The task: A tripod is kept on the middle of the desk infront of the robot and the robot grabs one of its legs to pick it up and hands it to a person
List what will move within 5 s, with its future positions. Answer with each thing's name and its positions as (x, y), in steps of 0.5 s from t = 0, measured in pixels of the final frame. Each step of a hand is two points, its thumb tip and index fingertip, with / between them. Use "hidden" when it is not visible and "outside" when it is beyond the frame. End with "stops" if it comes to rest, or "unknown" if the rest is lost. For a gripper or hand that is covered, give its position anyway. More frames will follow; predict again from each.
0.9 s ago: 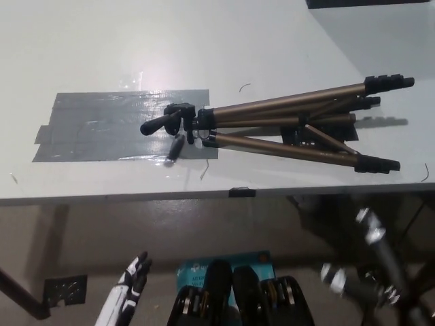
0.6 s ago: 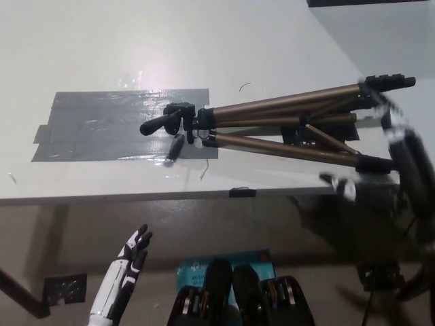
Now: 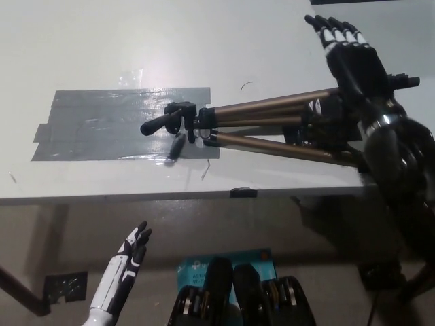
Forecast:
bronze and black tripod: (283, 124) (280, 120) (280, 119) (280, 119) (280, 119) (280, 119) (282, 120) (283, 115) (270, 48) (266, 21) (271, 30)
left robot hand: (144, 247)/(145, 221) (147, 235)/(148, 210) (153, 221)/(152, 196) (154, 219)/(152, 194) (154, 213)/(154, 188) (155, 213)/(156, 187) (159, 213)/(157, 187) (163, 206)/(160, 180) (161, 220)/(161, 194) (152, 238)/(155, 212) (142, 259)/(145, 233)
right robot hand: (304, 107)/(306, 17) (303, 99)/(298, 19) (301, 101)/(297, 16) (295, 88)/(284, 0) (301, 125)/(292, 54) (294, 127)/(284, 54) (294, 120)/(288, 97) (294, 114)/(279, 68) (293, 47)/(281, 25) (291, 20)/(285, 4) (288, 30)/(285, 6)

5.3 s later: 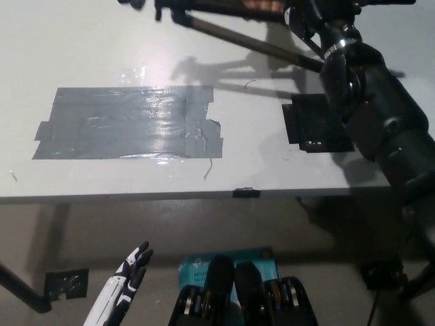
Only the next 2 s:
bronze and black tripod: (266, 15) (216, 5) (200, 1) hidden hidden
left robot hand: (143, 268)/(147, 242) (143, 267)/(147, 240) (144, 260)/(148, 234) (146, 244)/(150, 218) (148, 234)/(150, 209)
right robot hand: (287, 15)/(280, 0) (253, 62)/(255, 0) (250, 145)/(243, 63) (268, 221)/(279, 138) (277, 281)/(307, 202)

